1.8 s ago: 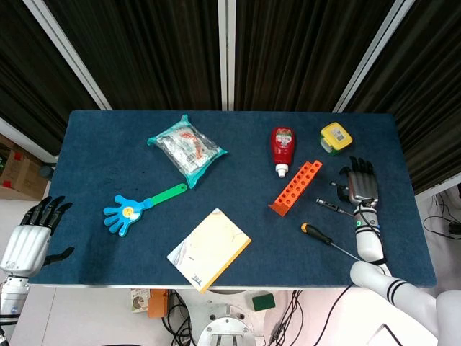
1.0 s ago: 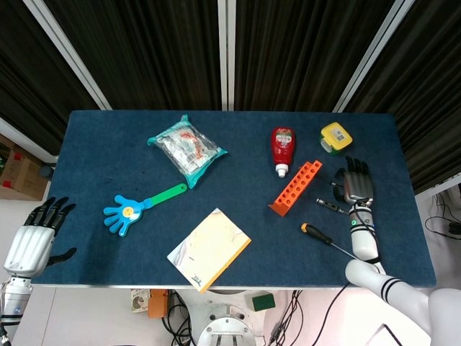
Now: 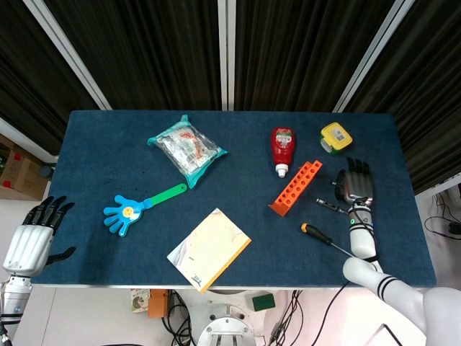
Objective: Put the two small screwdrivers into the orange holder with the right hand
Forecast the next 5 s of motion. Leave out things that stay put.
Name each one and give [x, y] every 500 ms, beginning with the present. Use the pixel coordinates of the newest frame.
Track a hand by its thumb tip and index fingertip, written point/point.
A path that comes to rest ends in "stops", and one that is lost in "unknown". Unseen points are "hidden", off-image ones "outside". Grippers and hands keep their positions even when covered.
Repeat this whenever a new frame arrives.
small black screwdriver: [344, 186] [338, 179] [330, 173] [323, 169] [320, 164] [316, 161] [315, 161] [314, 162] [314, 167] stops
right robot hand: [337, 185]/[338, 181] [333, 178]/[332, 173] [327, 174]/[325, 168] [322, 170]/[321, 164] [320, 163]/[321, 157] [316, 160]/[318, 153] [315, 164]/[322, 144] [314, 170]/[329, 136] [339, 180]/[348, 154] [344, 205]/[347, 188] [336, 212]/[337, 198]

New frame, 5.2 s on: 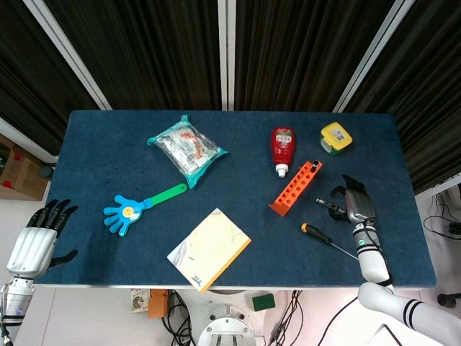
small silver-capped screwdriver: [339, 210] [339, 210] [339, 210] [349, 207] [335, 201] [307, 189] [299, 181] [298, 179] [296, 182] [298, 182] [297, 186]
left robot hand: [77, 251]/[77, 207] [78, 251]/[79, 207] [79, 251]/[79, 207] [80, 252]/[81, 208] [80, 251]/[82, 208] [79, 250]/[81, 207] [80, 250]/[82, 207] [81, 251]/[83, 208] stops
right robot hand: [329, 210]/[331, 195] [325, 208]/[326, 198] [324, 207]/[325, 201] [340, 205]/[340, 198] [329, 201]/[330, 191] [303, 187]/[305, 178] [296, 181]/[300, 170] [296, 178]/[299, 167] [293, 182]/[296, 169] [297, 182]/[300, 170] [296, 186]/[299, 175]
human hand: outside outside outside outside outside outside outside outside [10, 146]/[16, 143] [25, 194]/[35, 190] [22, 198]/[33, 195]

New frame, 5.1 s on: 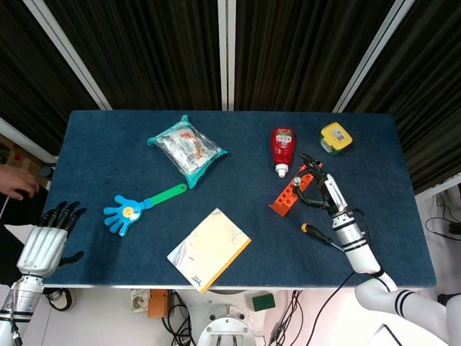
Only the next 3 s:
right robot hand: [295, 187]/[298, 176] [293, 190]/[295, 179] [293, 191]/[295, 174] [296, 195]/[298, 164] [309, 202]/[313, 161] [350, 211]/[357, 174] [404, 239]/[415, 200]
human hand: [22, 198]/[32, 195] [40, 139]/[48, 137] [42, 155]/[51, 154] [26, 176]/[35, 174] [11, 195]/[20, 192] [19, 180]/[27, 178] [30, 164]/[37, 161]

